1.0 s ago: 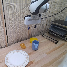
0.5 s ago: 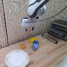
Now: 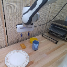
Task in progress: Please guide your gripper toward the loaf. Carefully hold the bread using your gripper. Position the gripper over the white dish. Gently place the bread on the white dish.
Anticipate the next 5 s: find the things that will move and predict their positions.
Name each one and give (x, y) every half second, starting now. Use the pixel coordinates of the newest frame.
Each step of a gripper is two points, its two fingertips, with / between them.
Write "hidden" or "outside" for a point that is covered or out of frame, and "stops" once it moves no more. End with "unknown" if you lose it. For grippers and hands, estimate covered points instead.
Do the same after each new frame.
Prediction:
small orange bread loaf: (23, 46) (23, 46) (23, 46) (23, 46) (23, 46) (23, 45) (21, 39) (19, 40) (16, 44) (14, 49) (16, 56)
gripper: (28, 35)/(22, 36) (27, 39)/(21, 40) (25, 43)/(20, 44) (26, 46)/(20, 47) (26, 46)/(21, 47) (25, 45)/(21, 46) (23, 38)/(19, 39) (20, 35)/(16, 36) (16, 40)/(11, 41) (16, 49)/(11, 51) (18, 56)/(13, 58)

